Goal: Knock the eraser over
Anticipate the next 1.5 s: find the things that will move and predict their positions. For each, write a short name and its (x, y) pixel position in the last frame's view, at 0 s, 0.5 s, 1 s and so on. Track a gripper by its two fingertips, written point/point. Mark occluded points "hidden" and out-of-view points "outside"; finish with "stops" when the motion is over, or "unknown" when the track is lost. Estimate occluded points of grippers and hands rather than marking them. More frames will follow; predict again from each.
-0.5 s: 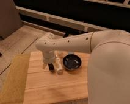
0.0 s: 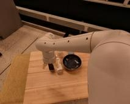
robot's right gripper: (45, 69)/(58, 67) (45, 69)/(58, 67) (46, 69)/(58, 67) (48, 70)/(59, 68)

